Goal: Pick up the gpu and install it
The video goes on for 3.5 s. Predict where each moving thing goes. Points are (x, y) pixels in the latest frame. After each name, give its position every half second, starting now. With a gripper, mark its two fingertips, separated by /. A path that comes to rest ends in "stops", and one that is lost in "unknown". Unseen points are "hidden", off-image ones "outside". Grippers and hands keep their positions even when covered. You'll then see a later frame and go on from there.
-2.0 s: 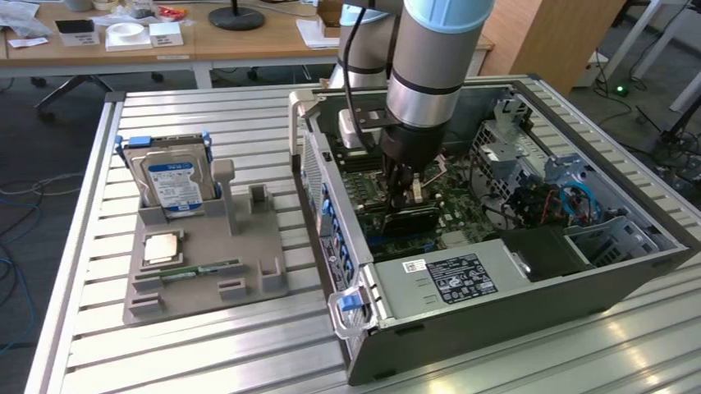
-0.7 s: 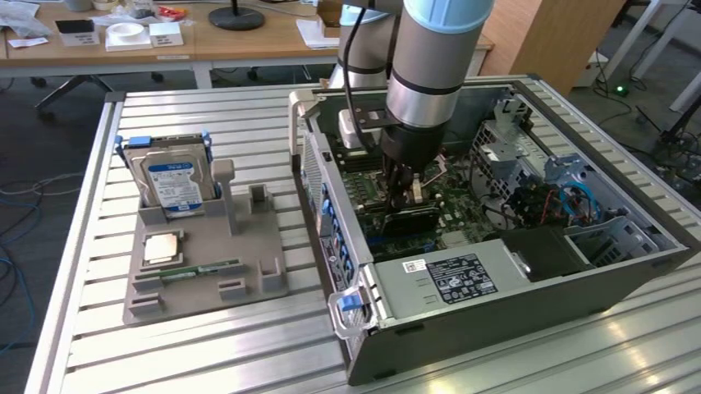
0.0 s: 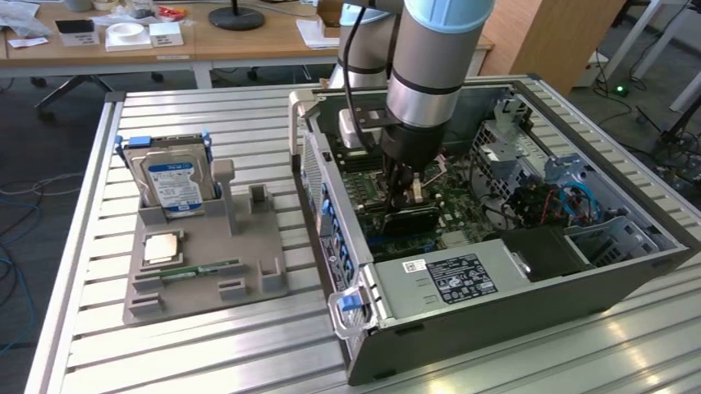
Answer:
gripper: (392, 210)/(393, 210) (394, 205)/(394, 205) (396, 201)/(396, 201) (399, 198)/(399, 198) (401, 193)/(401, 194) (402, 189)/(402, 189) stops

